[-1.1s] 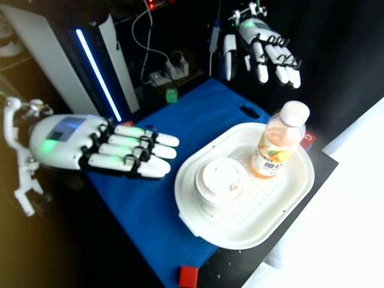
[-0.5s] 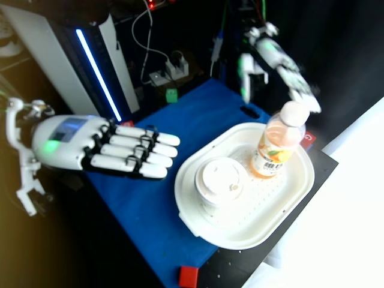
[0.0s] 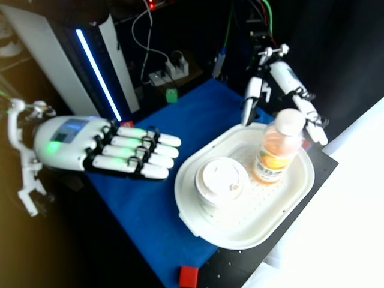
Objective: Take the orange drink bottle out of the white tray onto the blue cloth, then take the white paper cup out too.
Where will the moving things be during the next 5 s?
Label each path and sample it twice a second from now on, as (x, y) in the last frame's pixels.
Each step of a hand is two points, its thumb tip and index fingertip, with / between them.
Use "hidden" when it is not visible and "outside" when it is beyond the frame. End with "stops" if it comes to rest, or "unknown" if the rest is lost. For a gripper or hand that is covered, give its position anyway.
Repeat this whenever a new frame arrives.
orange drink bottle: (278, 148) (283, 152) (277, 152) (257, 134) (228, 96) (205, 76) (208, 104) (214, 100) stops
left robot hand: (133, 138)/(180, 142) (135, 137)/(182, 141) (135, 138)/(183, 141) (136, 138)/(183, 142) (136, 138)/(183, 142) (135, 139)/(183, 143) (134, 141)/(182, 146) (141, 142)/(190, 147) (172, 148)/(227, 154) (204, 154)/(264, 161) (207, 168)/(268, 187)
right robot hand: (245, 124)/(325, 143) (250, 142)/(327, 164) (245, 148)/(311, 171) (234, 134)/(276, 150) (216, 99)/(247, 118) (202, 80)/(224, 103) (202, 92)/(227, 123) (212, 75)/(256, 110) (221, 72)/(272, 95) (231, 69)/(287, 80) (232, 68)/(289, 79)

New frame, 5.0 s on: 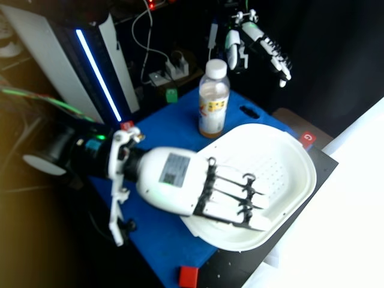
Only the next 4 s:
white paper cup with lid: hidden (215, 185) (199, 164) (183, 153) (167, 143) (154, 134) stops
left robot hand: (207, 168)/(268, 187) (201, 164)/(255, 176) (183, 146)/(247, 153) (170, 134)/(229, 137) (156, 123)/(211, 121) (142, 110)/(193, 101) (125, 90)/(178, 68) (99, 108)/(155, 102) (57, 102)/(116, 80)
right robot hand: (232, 68)/(289, 79) (233, 67)/(290, 76) (235, 68)/(292, 76) (237, 67)/(294, 73) (239, 66)/(297, 71) (241, 65)/(299, 68) (242, 65)/(299, 68) (239, 61)/(298, 64) (241, 52)/(309, 46)

